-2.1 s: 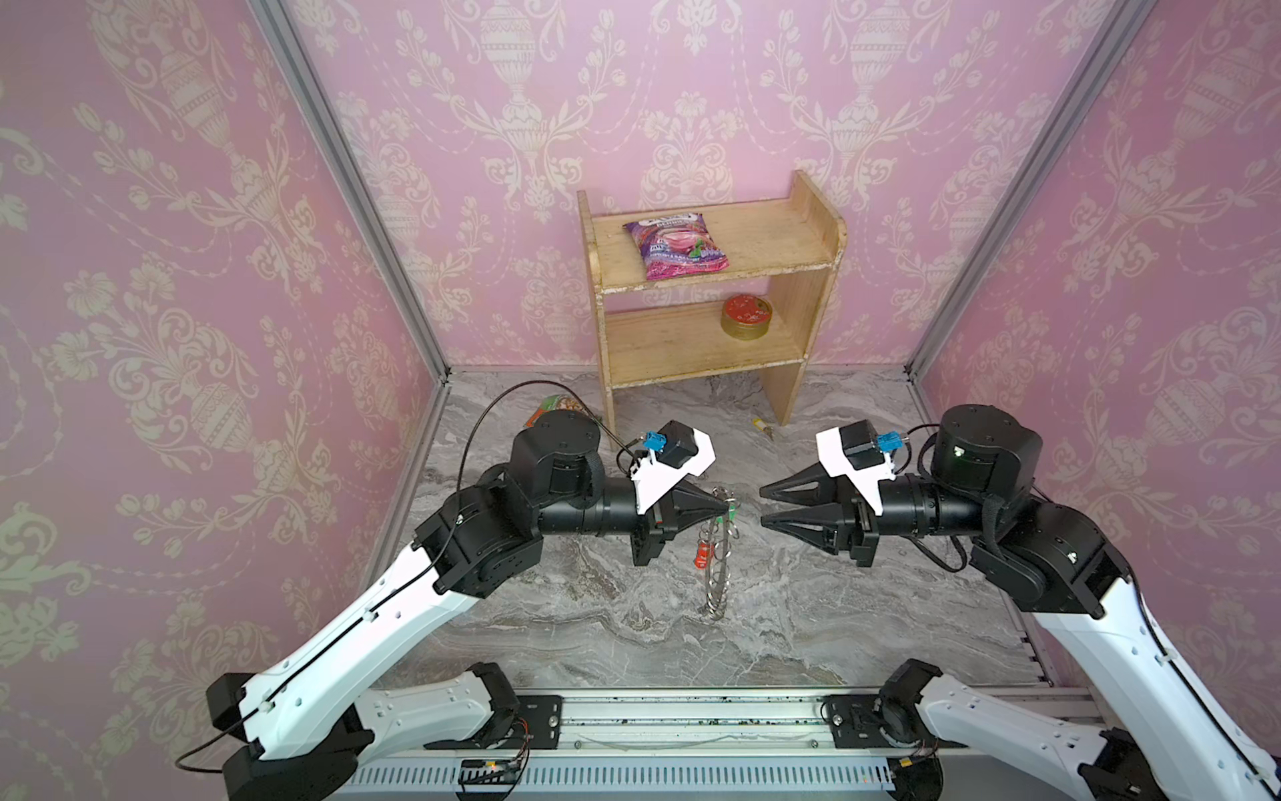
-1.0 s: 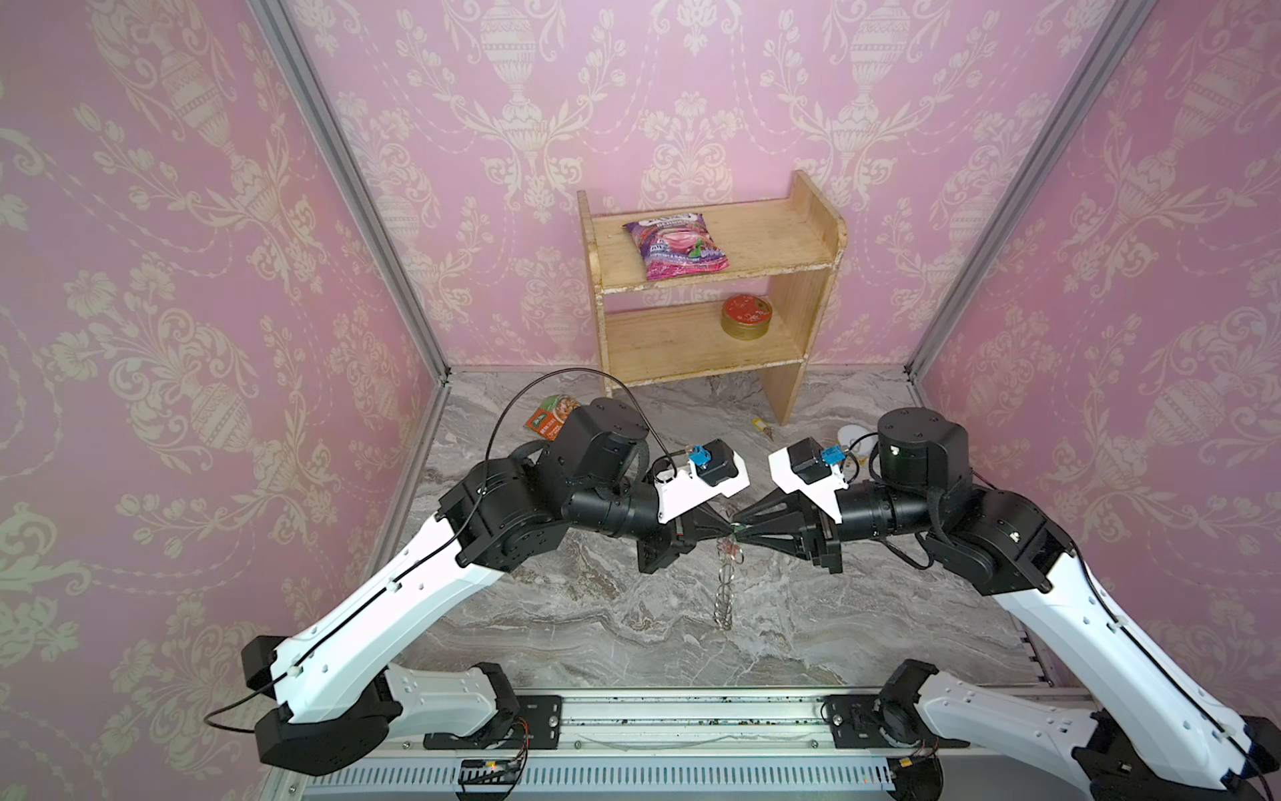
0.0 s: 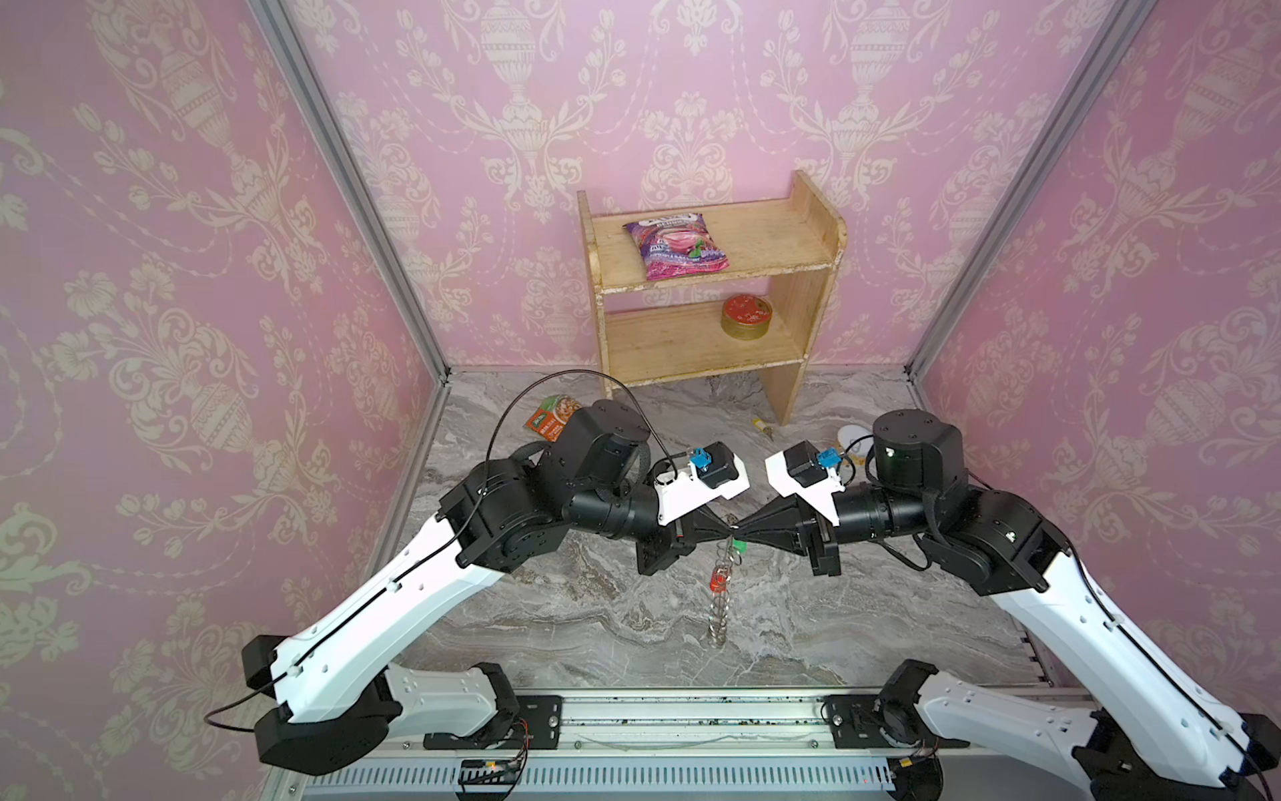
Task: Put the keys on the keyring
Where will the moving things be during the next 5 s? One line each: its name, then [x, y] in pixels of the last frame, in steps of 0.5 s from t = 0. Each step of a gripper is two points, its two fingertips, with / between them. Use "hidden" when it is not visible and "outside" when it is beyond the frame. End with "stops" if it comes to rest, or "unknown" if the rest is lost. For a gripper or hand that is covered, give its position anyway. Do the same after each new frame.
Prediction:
large metal keyring: [723, 577] [730, 554] [737, 536] [741, 525] [745, 526] [741, 535] [731, 551] [721, 591] [709, 611] [707, 601] [700, 576]
red-tagged key: [719, 579] [730, 543] [733, 519] [732, 515] [742, 515] [736, 523] [720, 540] [705, 567] [696, 591] [695, 589] [696, 560]
green-tagged key: [739, 547] [745, 524] [751, 506] [754, 499] [758, 497] [754, 504] [735, 521] [715, 553] [709, 575] [715, 573] [710, 546]
robot's left gripper: [728, 533]/[728, 533] [724, 519]/[727, 532] [714, 489]/[721, 509] [739, 480]/[744, 493] [749, 481]/[750, 484] [748, 487]/[748, 487] [720, 513]/[720, 514] [708, 559]/[708, 560] [702, 585]/[702, 585] [703, 568]/[703, 569] [698, 550]/[698, 551]
robot's right gripper: [734, 532]/[734, 531] [737, 526]/[737, 525] [749, 495]/[749, 495] [752, 479]/[752, 479] [755, 477]/[755, 477] [753, 488]/[752, 475] [773, 543]/[774, 502] [767, 584]/[771, 534] [746, 584]/[763, 543] [735, 546]/[775, 531] [741, 444]/[781, 446]

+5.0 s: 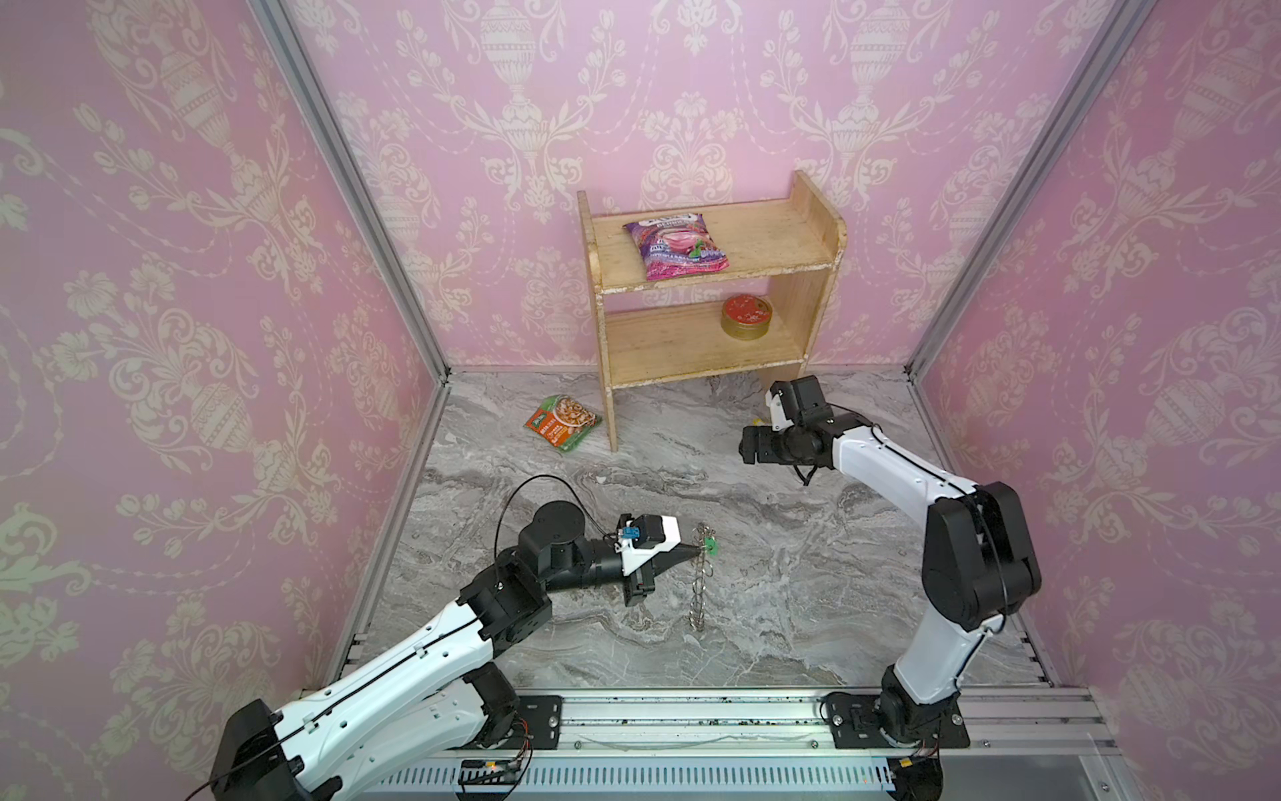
robot's right gripper: [741, 448]/[782, 449] [749, 434]/[782, 436] [744, 417]/[778, 418] [739, 417]/[773, 419] [742, 435]/[774, 439] [749, 429]/[776, 434] [754, 426]/[773, 429] [755, 426]/[771, 429] [760, 428]/[769, 429] [765, 429]/[766, 429] [764, 439]/[764, 439]

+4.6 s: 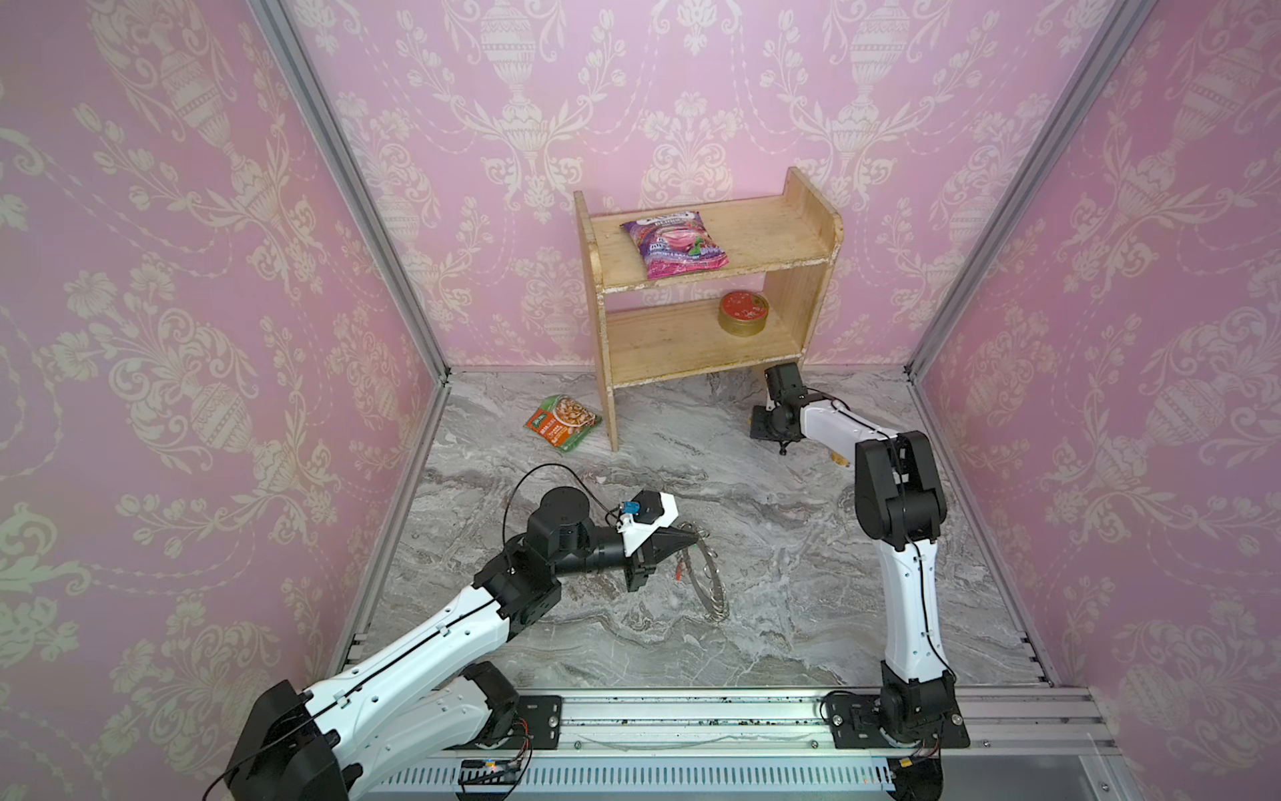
yellow-tagged key: hidden hidden [731, 536] [735, 576] [740, 579] [746, 580] stops
robot's left gripper: [696, 538]/[696, 538] [695, 539]/[695, 540] [681, 543]/[682, 543] [677, 548]/[677, 548] stops
robot's right gripper: [765, 428]/[765, 428] [757, 454]/[757, 454] [747, 550]/[747, 550] [742, 592]/[754, 588] [743, 597]/[765, 591] [756, 610]/[779, 601] [771, 593]/[800, 587] [773, 593]/[788, 592] [769, 594]/[780, 592] [764, 587]/[772, 584] [765, 585]/[765, 585]

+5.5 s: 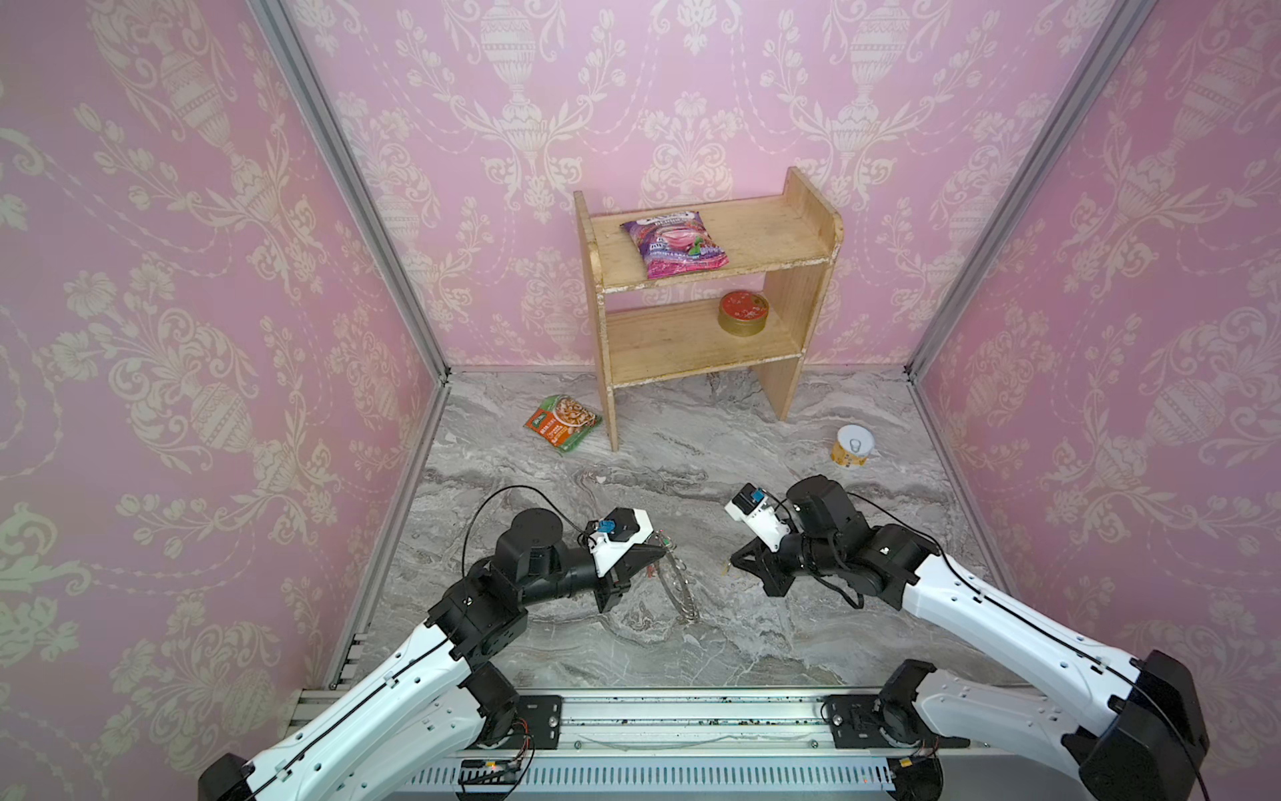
large metal keyring: [676, 577] [685, 585] [701, 595] [703, 587] stops
red-tagged key: [653, 569] [659, 569] [691, 583] [705, 575] stops
green-tagged key: [669, 549] [675, 551] [703, 559] [713, 553] stops
robot's left gripper: [664, 552]/[664, 553] [673, 553]/[673, 554] [694, 564]/[694, 565] [702, 558]/[702, 559] stops

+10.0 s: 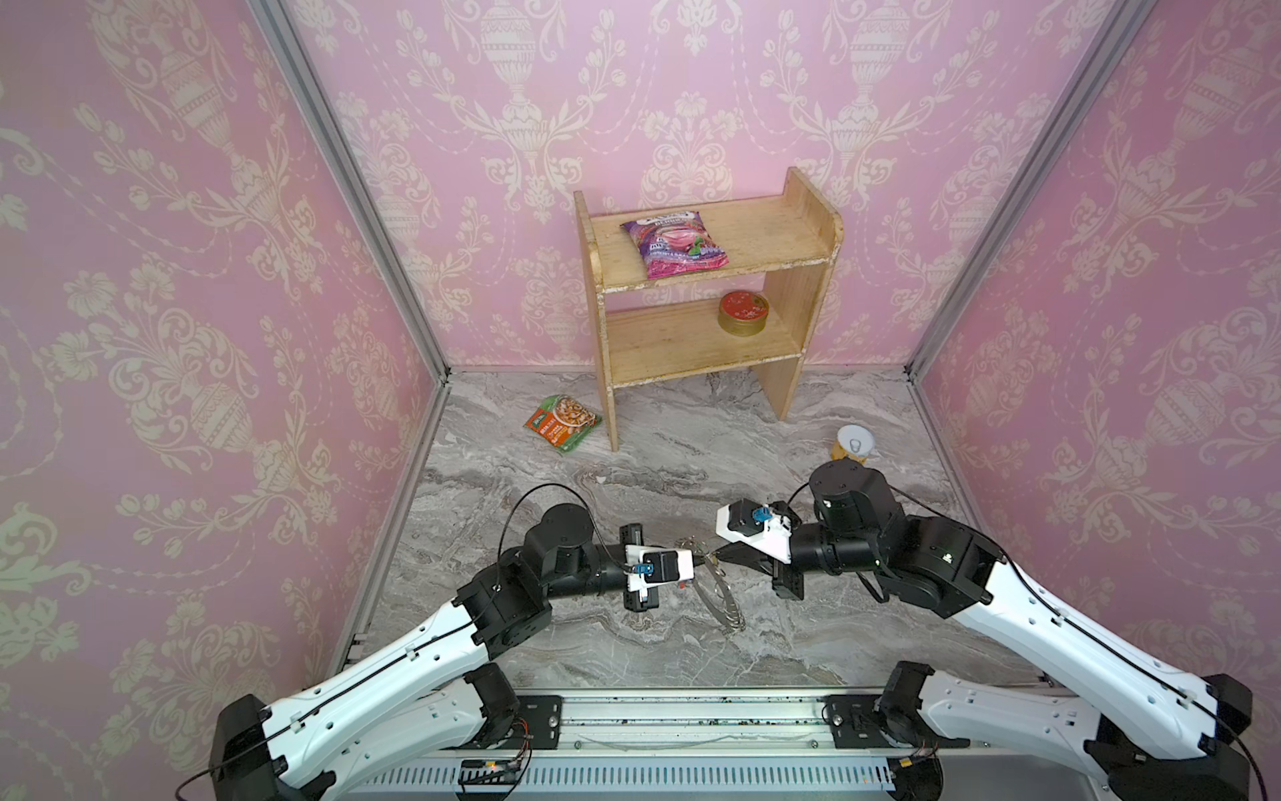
large metal keyring: [711, 585] [709, 581] [705, 579] [701, 577] [686, 577] [666, 583] [649, 592] [633, 601] [613, 611] stops
red-tagged key: [685, 579] [680, 573] [686, 565] [691, 561] [686, 559] [650, 574] [627, 585] [613, 593] [618, 595] [606, 596] [598, 591]
green-tagged key: [699, 555] [695, 551] [705, 541] [707, 539] [697, 540] [659, 550] [635, 561] [621, 573] [620, 577] [612, 577] [602, 583]
yellow-tagged key: [709, 559] [705, 555] [709, 555] [715, 577] [715, 627] stops
robot's left gripper: [703, 560]/[703, 561] [701, 554]/[701, 555] [700, 550]/[700, 551] [701, 547]/[701, 548] [692, 547]/[692, 548] [655, 552]/[655, 552] [632, 564]/[632, 564] [617, 579]/[617, 579] [609, 585]/[609, 586] stops
robot's right gripper: [717, 556]/[717, 556] [716, 552]/[716, 552] [715, 554]/[715, 549] [714, 564]/[715, 547] [736, 558]/[745, 532] [720, 594]/[734, 585] [689, 617]/[706, 615] [693, 621]/[706, 620] stops

